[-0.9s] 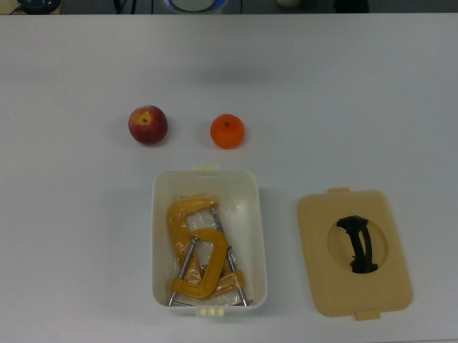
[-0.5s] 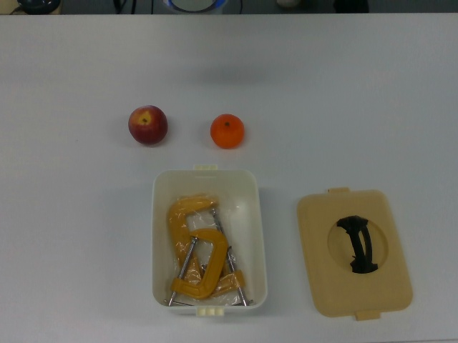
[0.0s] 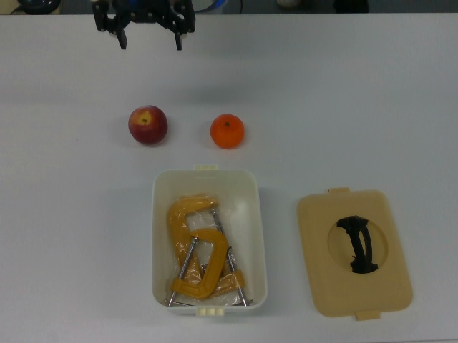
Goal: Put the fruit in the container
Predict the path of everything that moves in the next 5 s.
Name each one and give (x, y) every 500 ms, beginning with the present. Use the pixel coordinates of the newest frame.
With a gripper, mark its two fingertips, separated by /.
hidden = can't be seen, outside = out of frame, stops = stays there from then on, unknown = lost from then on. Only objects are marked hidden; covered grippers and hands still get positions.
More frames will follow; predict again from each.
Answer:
red apple: (148, 125) (148, 125) (148, 125) (146, 126) (138, 129) (158, 154) (177, 201) (181, 215) stops
gripper: (126, 47)/(177, 48) (125, 81)/(170, 82) (125, 111)/(166, 113) (130, 115)/(164, 117) (116, 119)/(154, 121) (144, 147)/(188, 145) (167, 167)/(220, 165) (190, 103)/(235, 99) (201, 113)/(240, 107) (208, 131)/(246, 126) (210, 138)/(243, 134)

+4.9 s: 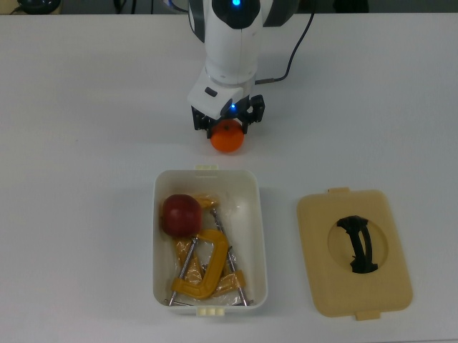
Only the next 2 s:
orange mandarin: (227, 135) (207, 142) (209, 186) (219, 254) (225, 287)
gripper: (211, 136)/(243, 132) (183, 139)/(224, 138) (182, 167)/(225, 165) (168, 154)/(222, 153) (161, 58)/(211, 60)

